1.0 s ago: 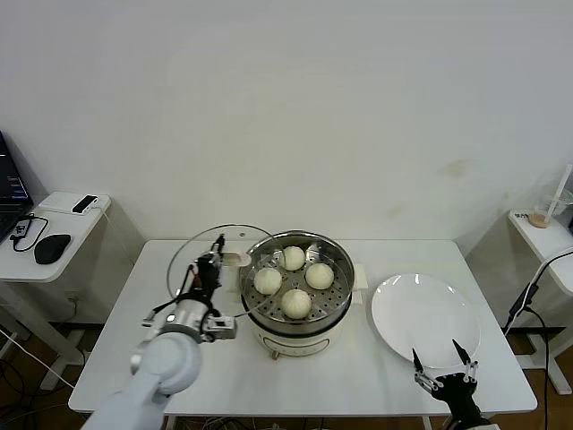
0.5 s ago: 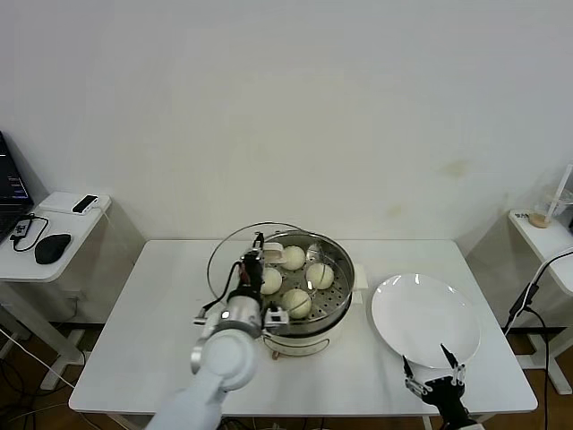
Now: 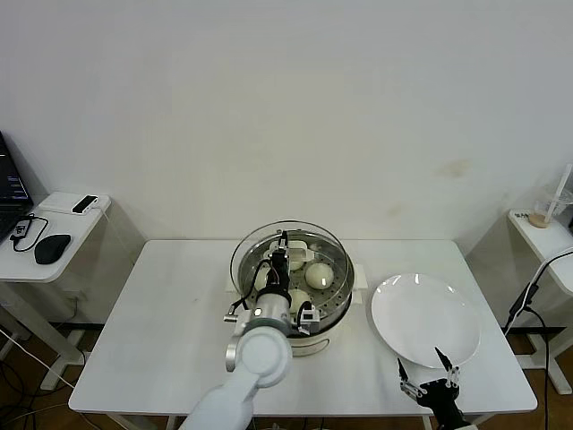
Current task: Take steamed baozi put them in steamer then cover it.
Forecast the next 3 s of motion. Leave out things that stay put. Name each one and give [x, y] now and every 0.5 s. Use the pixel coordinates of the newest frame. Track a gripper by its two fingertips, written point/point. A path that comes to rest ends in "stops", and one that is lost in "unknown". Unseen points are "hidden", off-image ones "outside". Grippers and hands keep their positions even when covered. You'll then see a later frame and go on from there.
glass lid with cream handle: [289, 267] [296, 275] stops
robot's left gripper: [284, 231]/[284, 234] [292, 239]/[293, 241] [295, 242]/[295, 244] [295, 242]/[295, 246] [296, 241]/[299, 260] [263, 253]/[282, 280] [173, 300]/[215, 311]
robot's right gripper: [435, 349]/[399, 358] [431, 351]/[396, 360] [430, 349]/[394, 359] [428, 350]/[393, 359] [429, 351]/[394, 361] [432, 356]/[397, 366] [430, 360]/[394, 370]

